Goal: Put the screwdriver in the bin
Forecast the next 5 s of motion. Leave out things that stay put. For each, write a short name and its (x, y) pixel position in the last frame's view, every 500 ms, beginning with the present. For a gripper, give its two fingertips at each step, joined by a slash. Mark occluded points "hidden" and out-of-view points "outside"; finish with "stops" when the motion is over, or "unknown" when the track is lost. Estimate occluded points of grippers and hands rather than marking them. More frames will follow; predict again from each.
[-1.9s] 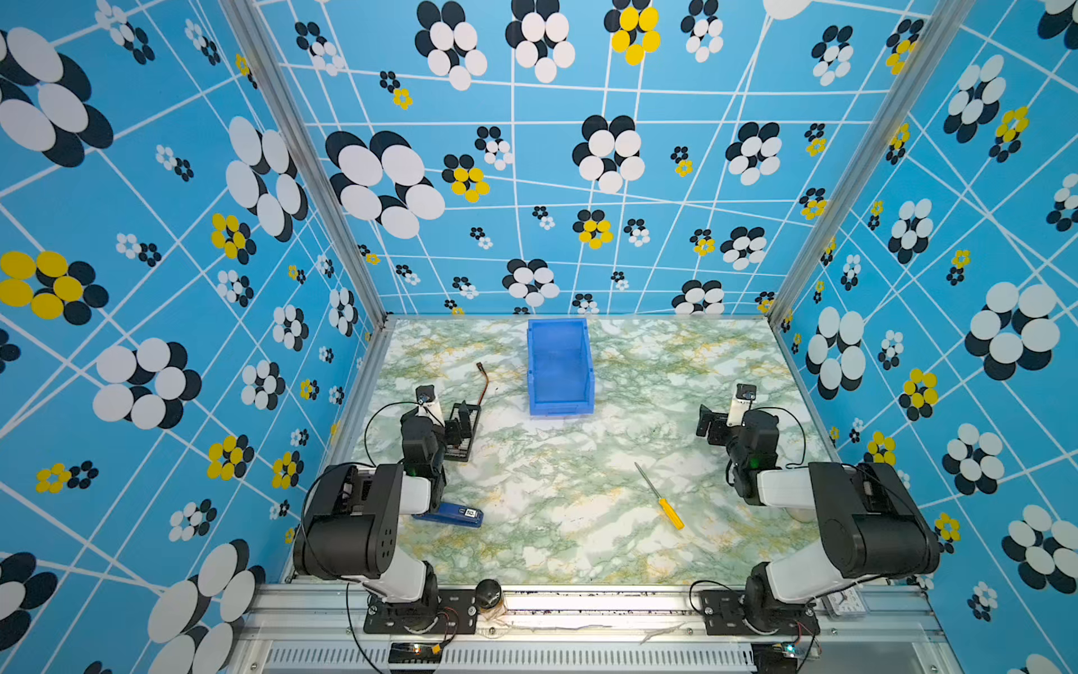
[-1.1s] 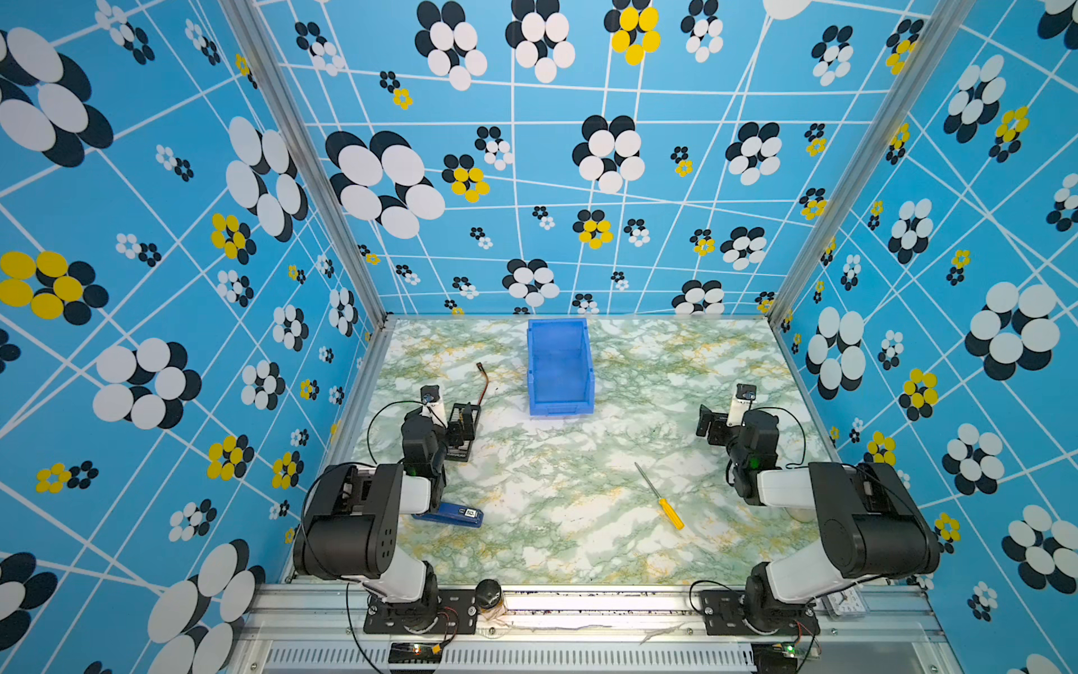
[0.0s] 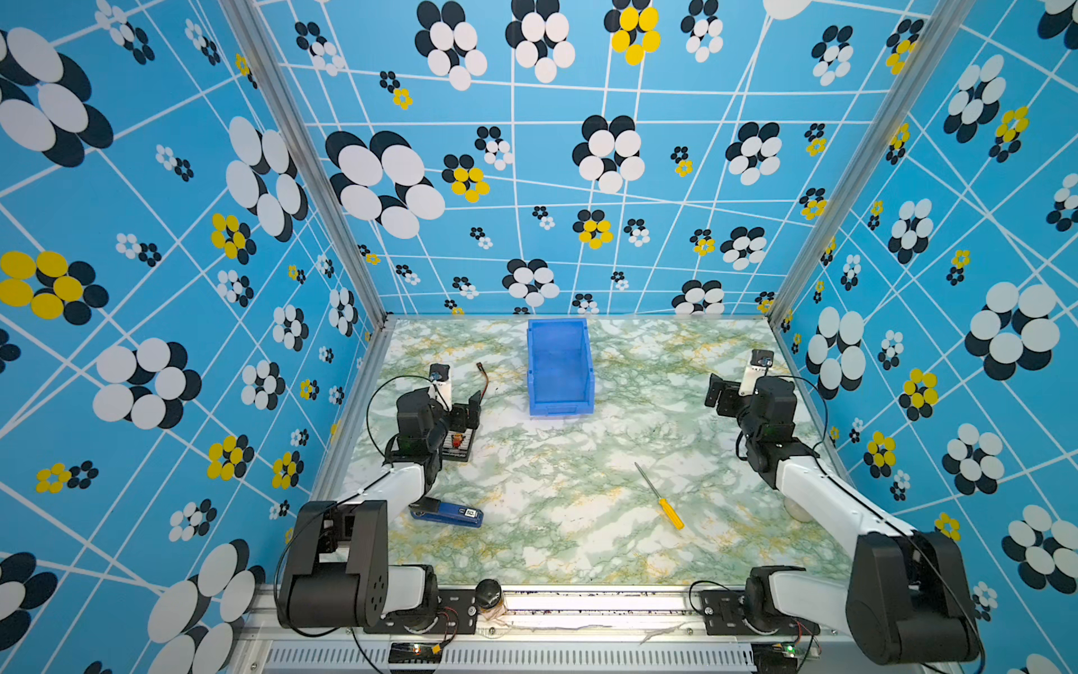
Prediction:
left gripper: (480, 399)/(475, 426) (477, 381)/(472, 408) (483, 369)/(477, 396) (489, 372)/(480, 399) (490, 372)/(482, 399) (490, 372)/(482, 399) (490, 372)/(482, 399) (488, 367)/(480, 396) (484, 370)/(477, 398) (483, 378)/(477, 407) (485, 379)/(477, 408)
right gripper: (712, 377)/(707, 404) (677, 420)/(674, 448) (655, 484)/(659, 512) (654, 494)/(661, 523) (657, 498)/(664, 524) (659, 501)/(665, 522) (662, 507)/(667, 516) (658, 484)/(662, 494) (635, 439)/(638, 449) (591, 385)/(595, 393) (561, 367)/(568, 373)

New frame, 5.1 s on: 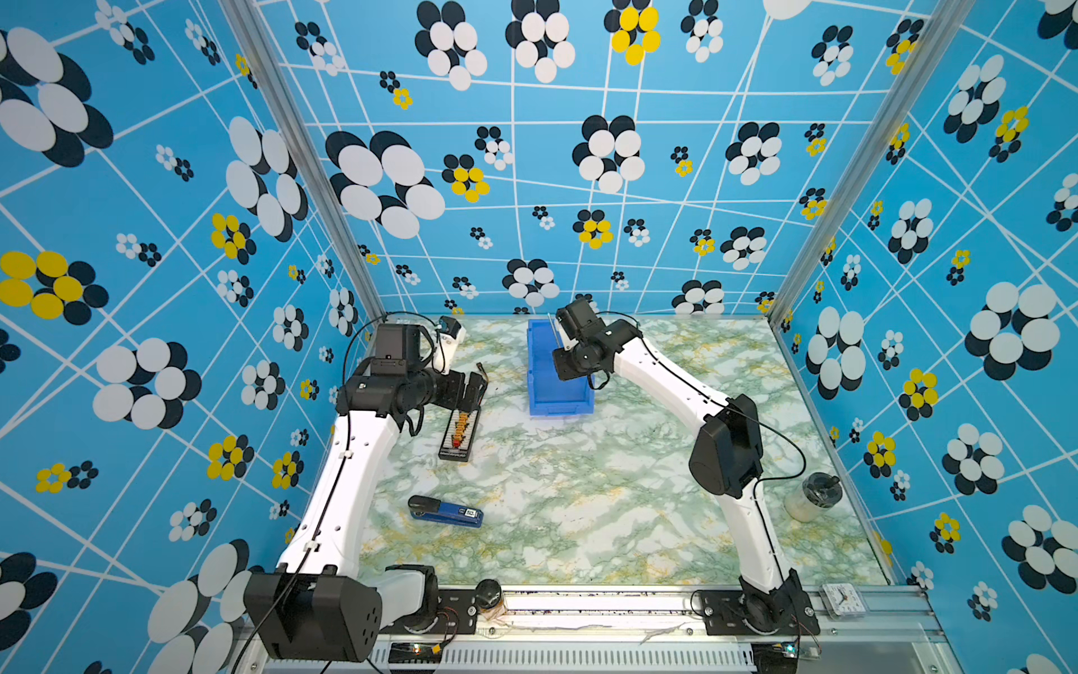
left gripper: (485, 379)/(477, 408) (487, 377)/(478, 408) (487, 377)/(478, 408) (487, 377)/(478, 408) (487, 377)/(478, 408) (487, 377)/(478, 408) (484, 375)/(477, 405) (477, 369)/(472, 396) (461, 350)/(459, 377) (455, 396)/(453, 423) (466, 410)/(461, 437)
right gripper: (558, 366)/(564, 371) (551, 374)/(558, 377) (547, 378)/(555, 380) (546, 380)/(554, 381) (543, 381)/(557, 381) (541, 379)/(561, 379) (555, 361)/(571, 368) (596, 344)/(601, 371) (663, 372)/(661, 399) (681, 382)/(681, 407) (706, 393)/(701, 419)

